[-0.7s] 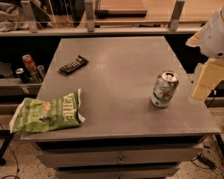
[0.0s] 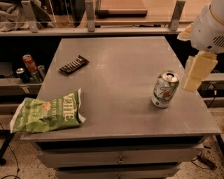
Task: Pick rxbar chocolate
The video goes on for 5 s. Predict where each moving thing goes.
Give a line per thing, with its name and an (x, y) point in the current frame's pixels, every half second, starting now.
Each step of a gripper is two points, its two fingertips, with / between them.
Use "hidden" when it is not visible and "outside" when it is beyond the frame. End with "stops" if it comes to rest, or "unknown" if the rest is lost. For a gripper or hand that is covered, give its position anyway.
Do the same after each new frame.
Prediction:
robot gripper: (187, 92)/(179, 38) (171, 81)/(158, 30) (154, 71)/(138, 22) (141, 69)/(122, 20) (140, 70)/(119, 19) (124, 64)/(94, 16) (105, 62)/(68, 19) (88, 63)/(47, 26) (83, 68)/(45, 34) (82, 71)/(47, 41) (83, 72)/(51, 47)

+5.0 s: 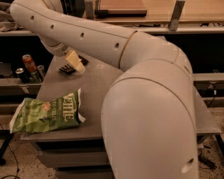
black chocolate RXBAR: (74, 65) (74, 65) (74, 65) (74, 65) (74, 65) (70, 63) (66, 62) (70, 58) (73, 51) (76, 45) (80, 39)
robot gripper: (83, 72)/(51, 47) (84, 71)/(54, 49) (85, 70)/(58, 53) (84, 70)/(61, 56) (84, 70)/(64, 60) (79, 67)/(67, 59) (74, 64)/(69, 59) (76, 56)/(72, 53) (79, 49)/(75, 46) (82, 43)/(78, 40) (86, 37)/(82, 33)

